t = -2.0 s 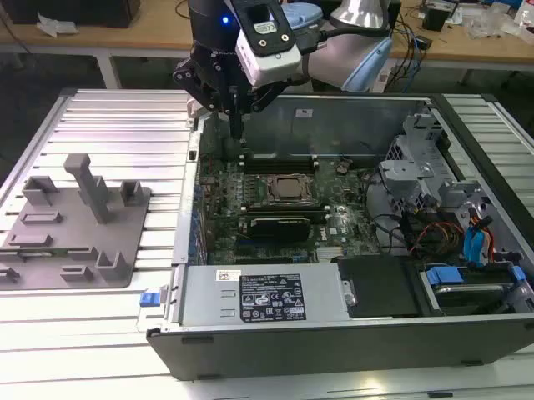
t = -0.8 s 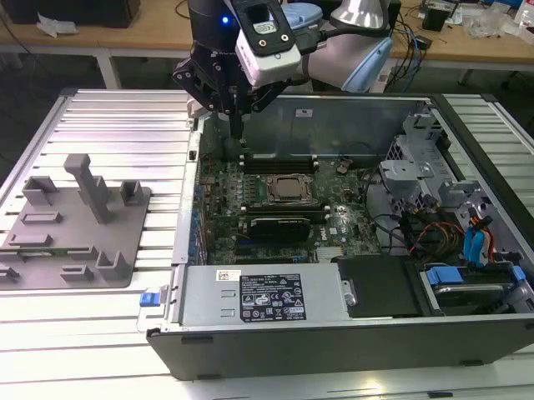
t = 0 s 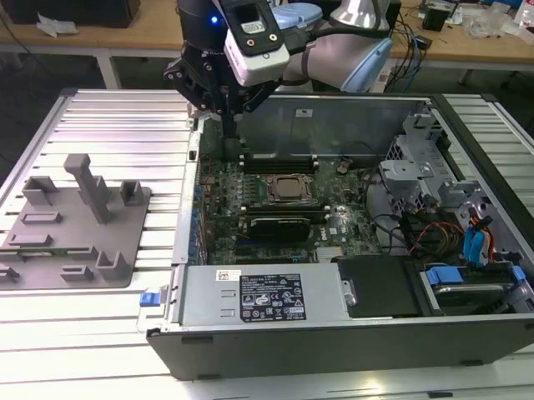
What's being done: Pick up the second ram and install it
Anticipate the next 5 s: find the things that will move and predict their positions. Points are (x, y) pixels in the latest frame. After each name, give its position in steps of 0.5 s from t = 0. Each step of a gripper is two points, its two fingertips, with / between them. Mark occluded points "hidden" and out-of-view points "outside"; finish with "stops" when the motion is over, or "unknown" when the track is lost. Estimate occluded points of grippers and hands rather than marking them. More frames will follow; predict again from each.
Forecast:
gripper: (225, 149)/(225, 149) (207, 149)/(207, 149) (197, 150)/(197, 150) (186, 150)/(186, 150) (171, 150)/(171, 150) (162, 150)/(162, 150) (147, 150)/(147, 150) (136, 150)/(136, 150) (128, 151)/(128, 151) (119, 151)/(119, 151) (108, 152)/(108, 152)

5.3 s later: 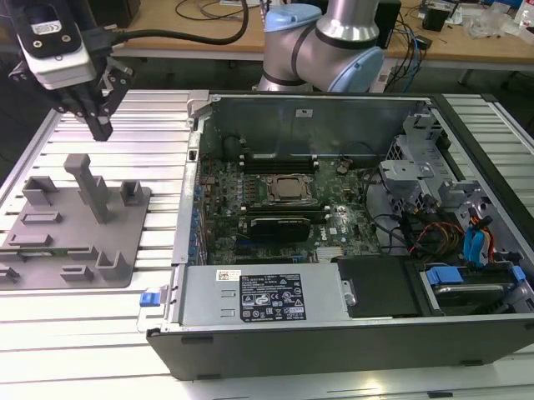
gripper: (97, 153)/(97, 153) (87, 153)/(87, 153) (74, 154)/(74, 154) (62, 154)/(62, 154) (53, 155)/(53, 155) (43, 162)/(43, 162) (42, 164)/(42, 164) (41, 169)/(41, 169) (40, 173)/(40, 173) (39, 176)/(39, 176) (39, 179)/(39, 179)

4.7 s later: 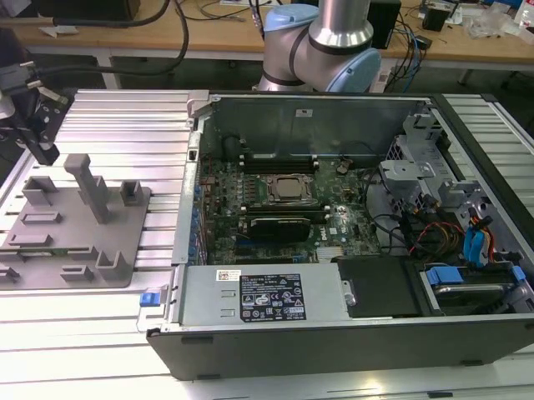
gripper: (39, 177)/(39, 177) (36, 181)/(36, 181) (28, 185)/(28, 185) (22, 189)/(22, 189) (14, 193)/(14, 193) (9, 200)/(9, 200) stops

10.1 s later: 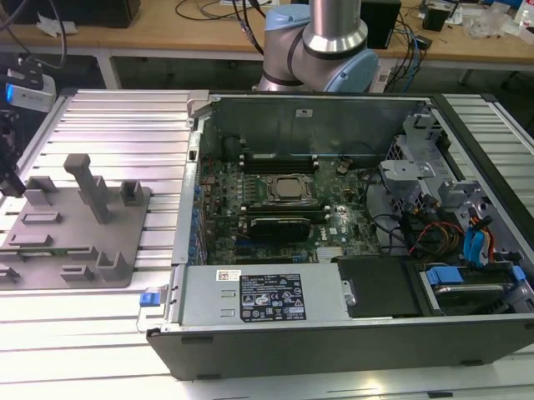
gripper: (3, 210)/(3, 210) (3, 213)/(3, 213) (4, 216)/(4, 216) (6, 220)/(6, 220) (7, 222)/(7, 222) (9, 224)/(9, 224) (12, 228)/(12, 228) (13, 235)/(13, 235) (15, 242)/(15, 242) (16, 250)/(16, 250) (20, 256)/(20, 256)

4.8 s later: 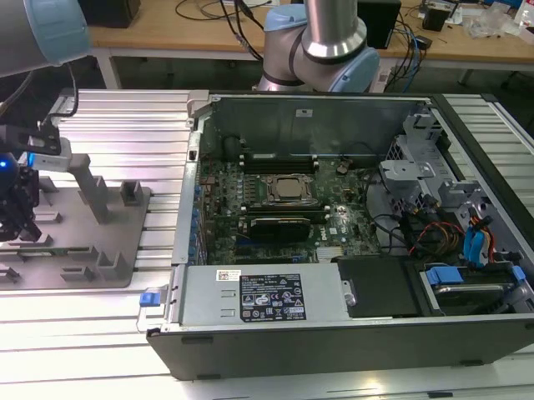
gripper: (18, 255)/(18, 255) (21, 259)/(21, 259) (23, 261)/(23, 261) (23, 261)/(23, 261) (25, 257)/(21, 264) (26, 259)/(22, 266) (24, 259)/(21, 266) (24, 262)/(21, 269) stops

